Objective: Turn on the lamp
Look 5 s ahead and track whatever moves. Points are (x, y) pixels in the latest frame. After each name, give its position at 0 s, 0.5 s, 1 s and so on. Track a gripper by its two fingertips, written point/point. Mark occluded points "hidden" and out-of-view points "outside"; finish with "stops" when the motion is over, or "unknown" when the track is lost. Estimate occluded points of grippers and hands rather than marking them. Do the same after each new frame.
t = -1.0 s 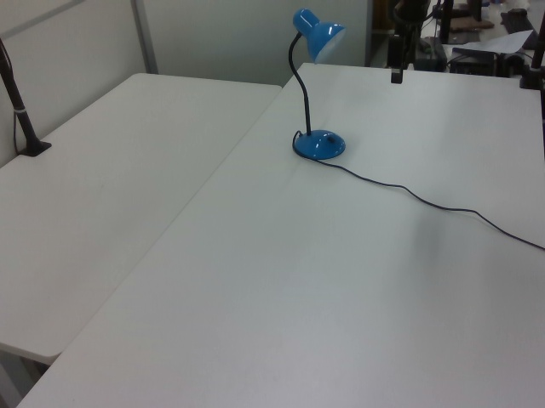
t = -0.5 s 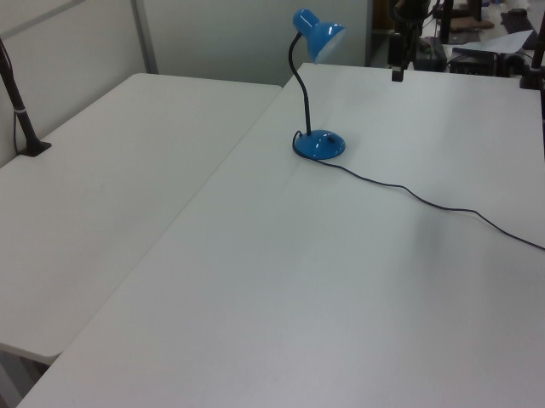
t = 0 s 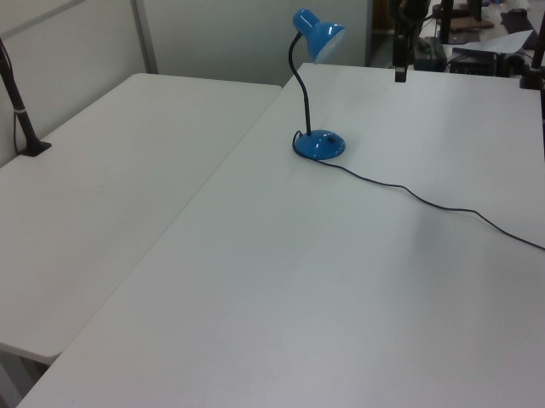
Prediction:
gripper: (407, 64)/(400, 81) (405, 74)/(403, 79) (404, 75)/(404, 75) (406, 72)/(405, 72) (391, 83)/(391, 83) (377, 112)/(377, 112) (361, 132)/(360, 132) (348, 133)/(348, 133) (340, 130)/(340, 130) (334, 131)/(334, 132) (330, 133)/(330, 134)

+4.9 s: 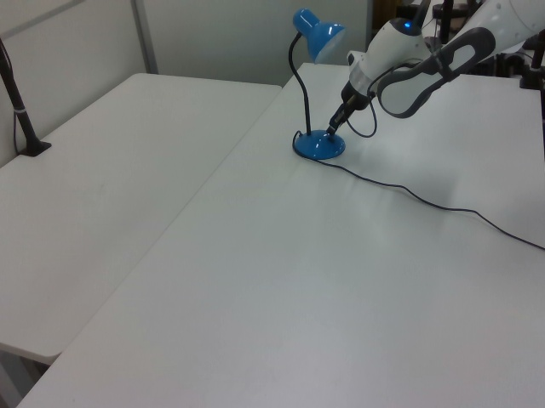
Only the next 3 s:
gripper: (331, 132)/(331, 132) (330, 135)/(329, 135) (328, 134)/(328, 134) (330, 134)/(330, 135) (361, 126)/(361, 126) (390, 92)/(388, 98) (396, 72)/(389, 92)

